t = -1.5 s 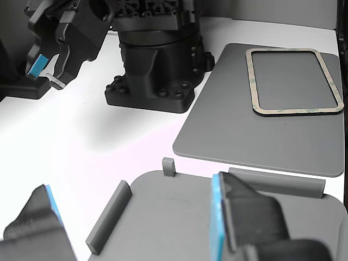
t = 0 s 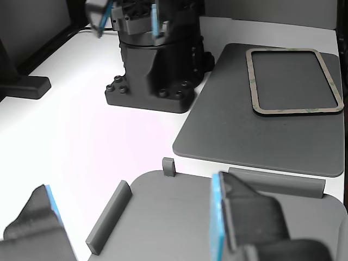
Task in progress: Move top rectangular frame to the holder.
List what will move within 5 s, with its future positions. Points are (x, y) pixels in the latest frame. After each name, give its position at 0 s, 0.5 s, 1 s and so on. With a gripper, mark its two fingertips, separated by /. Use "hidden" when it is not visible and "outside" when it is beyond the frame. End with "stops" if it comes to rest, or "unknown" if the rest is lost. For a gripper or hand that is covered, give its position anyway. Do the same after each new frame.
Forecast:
rectangular frame with tan adhesive: (290, 80) (290, 80) (290, 80) (290, 80) (290, 80) (290, 79) (288, 78) (287, 76) (283, 84) (276, 99) (270, 114)
left gripper: (99, 36)/(158, 44) (174, 53)/(216, 63) (248, 70)/(274, 82) (323, 87)/(332, 102) (316, 94)/(326, 109) (312, 100)/(321, 113) (312, 102)/(318, 112) (311, 104)/(316, 110) (284, 102)/(290, 107) (238, 98)/(249, 102) (192, 94)/(207, 97)

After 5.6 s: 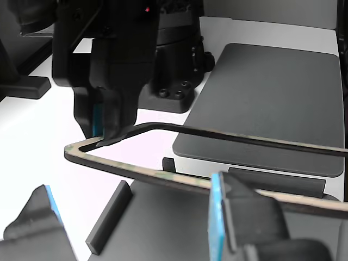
rectangular frame with tan adhesive: (233, 158) (229, 197) (228, 215) (228, 217) (227, 220) (226, 223) (226, 227) (226, 230) (226, 233) stops
left gripper: (95, 140)/(105, 145) (93, 182)/(103, 189) (92, 202)/(103, 209) (93, 208)/(104, 214) (95, 214)/(106, 220) (97, 218)/(108, 225) (99, 223)/(110, 229) (90, 219)/(112, 229) (79, 214)/(115, 229) (52, 178)/(87, 194) (0, 97)/(14, 108)

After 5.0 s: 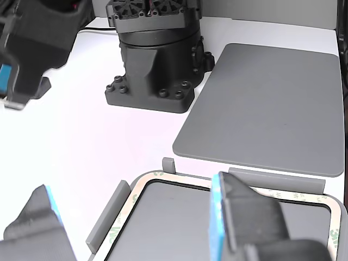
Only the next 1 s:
left gripper: (0, 97)/(14, 108) (14, 82)/(32, 94) (25, 70)/(47, 83)

